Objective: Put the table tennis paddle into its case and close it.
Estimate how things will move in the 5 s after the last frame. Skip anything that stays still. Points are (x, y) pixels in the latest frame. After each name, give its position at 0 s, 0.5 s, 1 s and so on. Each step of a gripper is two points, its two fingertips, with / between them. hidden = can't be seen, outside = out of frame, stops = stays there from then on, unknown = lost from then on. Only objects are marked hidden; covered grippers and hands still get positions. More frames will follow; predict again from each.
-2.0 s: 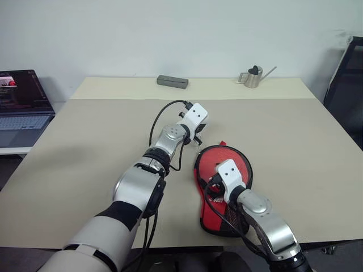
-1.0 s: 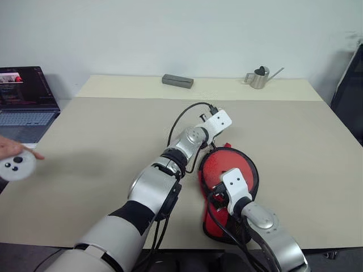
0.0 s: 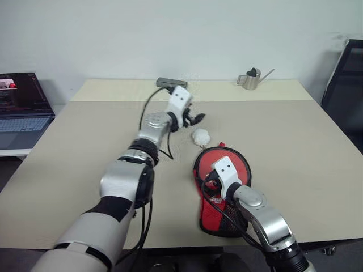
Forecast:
white plush zipper charm: (201, 137) (202, 136) (204, 135) (204, 135) (204, 135) (204, 135) (203, 135) (201, 134) (205, 132) (220, 126) (236, 125)
left gripper: (191, 104)/(205, 114) (166, 131)/(178, 142) (200, 133)/(210, 148) (229, 155)/(235, 174) (227, 159)/(234, 177) stops
right gripper: (218, 176)/(204, 184) (242, 161)/(224, 173) (254, 144)/(239, 161) (264, 145)/(251, 164) (254, 134)/(240, 151) (225, 113)/(210, 121) (206, 125)/(197, 131) (205, 130)/(199, 137) (207, 130)/(203, 135) (220, 127)/(216, 132) (235, 127)/(233, 134)

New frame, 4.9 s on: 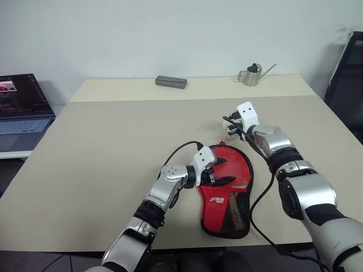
red and black paddle case: (224, 191) (225, 191) (227, 190) (229, 191) (232, 194) (235, 198) (234, 196) (234, 196) (233, 196) (231, 194) (228, 192)
red table tennis paddle: (225, 182) (226, 182) (228, 181) (229, 182) (233, 185) (236, 188) (235, 187) (235, 187) (233, 186) (232, 184) (228, 182)
white plush zipper charm: (231, 123) (256, 135) (269, 149) (272, 184) (273, 205) (273, 217) (274, 198) (265, 213) (265, 215) (265, 212) (261, 209)
left gripper: (227, 161)/(236, 178) (229, 162)/(238, 180) (231, 163)/(238, 180) (232, 163)/(240, 181) (234, 164)/(242, 183) (234, 164)/(242, 182) (232, 162)/(241, 180) (232, 162)/(240, 179) (226, 152)/(234, 169) (207, 141)/(216, 156) (199, 139)/(207, 155)
right gripper: (230, 126)/(228, 133) (256, 133)/(252, 138) (271, 147)/(266, 151) (275, 180)/(270, 186) (276, 201)/(272, 210) (277, 213)/(272, 224) (280, 191)/(274, 204) (275, 191)/(271, 214) (264, 157)/(252, 171) (247, 148)/(236, 156) (235, 148)/(230, 152)

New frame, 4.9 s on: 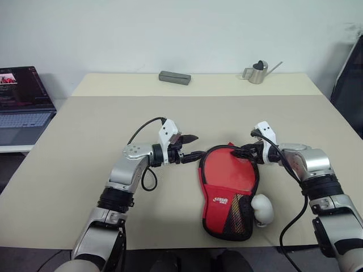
red and black paddle case: (229, 192) (225, 190) (220, 186) (215, 182) (216, 181) (218, 181) (218, 181) (218, 181) (218, 181) (219, 182) (222, 184)
red table tennis paddle: (229, 182) (225, 181) (220, 177) (215, 173) (215, 173) (218, 173) (218, 173) (218, 173) (218, 173) (219, 173) (222, 175)
white plush zipper charm: (262, 209) (258, 206) (255, 203) (251, 199) (252, 199) (255, 201) (256, 201) (256, 201) (257, 201) (260, 205) (265, 222)
left gripper: (199, 138)/(207, 153) (199, 144)/(206, 161) (200, 146)/(207, 163) (202, 148)/(208, 165) (211, 149)/(218, 167) (225, 151)/(231, 170) (227, 160)/(233, 180) (230, 162)/(234, 181) (230, 162)/(234, 181) (230, 163)/(235, 182) (234, 164)/(237, 184)
right gripper: (237, 148)/(230, 152) (231, 146)/(229, 148) (224, 143)/(222, 144) (217, 139)/(214, 141) (234, 141)/(229, 147) (260, 159)/(254, 169) (256, 181)/(248, 191) (259, 186)/(246, 201) (259, 191)/(248, 202) (261, 198)/(253, 206) (267, 214)/(259, 224)

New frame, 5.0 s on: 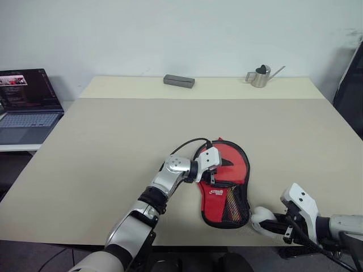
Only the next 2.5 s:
white plush zipper charm: (265, 222) (268, 246) (265, 245) (269, 231) (235, 263) (242, 256)
left gripper: (234, 164)/(237, 184) (236, 165)/(239, 185) (237, 165)/(240, 185) (238, 165)/(242, 186) (237, 165)/(241, 185) (199, 152)/(206, 170)
right gripper: (267, 214)/(259, 224) (269, 236)/(261, 249) (265, 232)/(255, 252) (268, 216)/(260, 237) (263, 184)/(256, 206) (260, 153)/(252, 169)

